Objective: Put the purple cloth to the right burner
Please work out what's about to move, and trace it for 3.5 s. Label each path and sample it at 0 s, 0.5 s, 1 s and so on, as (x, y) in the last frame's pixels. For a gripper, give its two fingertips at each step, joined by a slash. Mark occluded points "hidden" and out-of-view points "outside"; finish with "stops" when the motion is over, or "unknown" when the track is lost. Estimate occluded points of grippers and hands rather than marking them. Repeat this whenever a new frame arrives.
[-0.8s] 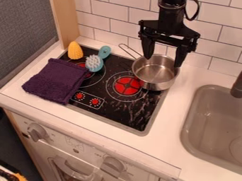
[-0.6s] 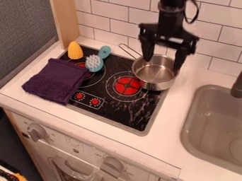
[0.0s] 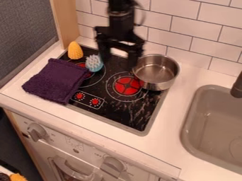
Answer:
purple cloth: (56, 81) (56, 81) (56, 81) (57, 81) (74, 88) (114, 110) (127, 115) (129, 116)
black robot gripper: (105, 63)/(131, 71) (74, 67)/(97, 76) (62, 74)/(85, 83) (53, 79)/(75, 88) (71, 86)/(95, 96) (113, 105)/(140, 115) (130, 103)/(159, 116) (135, 94)/(165, 109)

